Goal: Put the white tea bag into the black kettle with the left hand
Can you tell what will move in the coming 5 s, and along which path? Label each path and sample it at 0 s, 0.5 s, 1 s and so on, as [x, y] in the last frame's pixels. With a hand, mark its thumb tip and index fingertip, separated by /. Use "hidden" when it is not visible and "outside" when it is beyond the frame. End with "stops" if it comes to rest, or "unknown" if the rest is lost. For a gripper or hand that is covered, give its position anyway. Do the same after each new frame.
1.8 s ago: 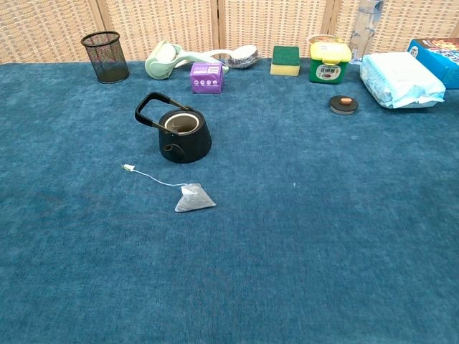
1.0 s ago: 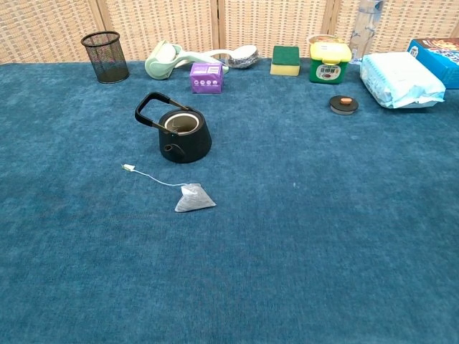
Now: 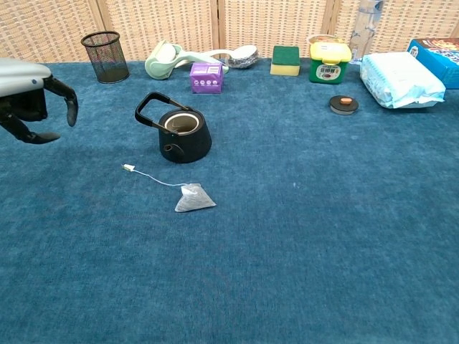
white tea bag: [193, 198] [193, 198] [193, 198] [193, 198] [193, 198] [193, 198] [193, 198] [184, 188] [183, 160] [194, 132] [184, 120]
left robot hand: [59, 136]/[72, 125] [87, 151]/[96, 143] [110, 163]/[116, 158] [121, 167]/[125, 164] [125, 168]/[128, 166] [128, 168]/[129, 166] [132, 160]/[130, 159] [141, 118]/[138, 116] [163, 61]/[160, 58] [178, 32]/[174, 29] [169, 22]/[165, 19]

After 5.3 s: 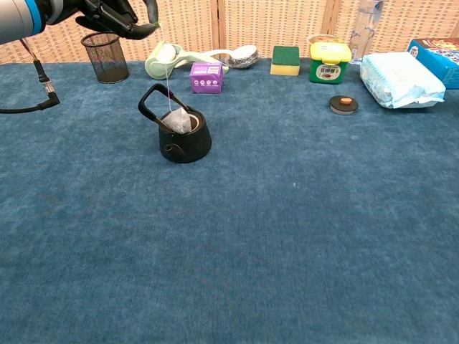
left robot hand: [158, 25]/[154, 22] [154, 27]/[150, 24] [162, 38]/[159, 35] [179, 61]/[178, 58] [184, 105]/[197, 102] [168, 99]/[191, 100] [157, 85]/[180, 108] [158, 86]/[177, 108] [163, 97]/[179, 119] [166, 99]/[181, 121] [170, 93]/[185, 116]

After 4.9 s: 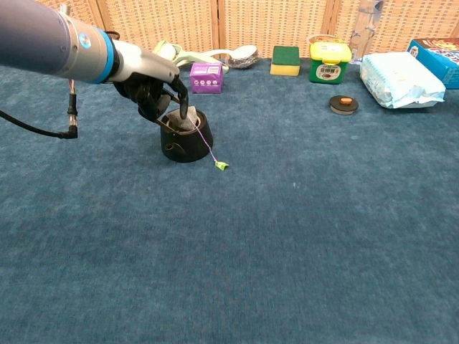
white tea bag: [184, 119] [184, 119] [184, 122] [184, 123] [184, 123] [183, 125] [183, 126] [184, 127] [183, 131] stops
left robot hand: [169, 95]/[184, 118] [174, 85]/[189, 105] [173, 97]/[190, 115] [170, 100]/[193, 110] [164, 105]/[189, 113] [164, 113]/[188, 121] [165, 112]/[190, 121] [160, 111]/[187, 119] [168, 109]/[194, 118] [159, 92]/[191, 97] [110, 71]/[150, 63]

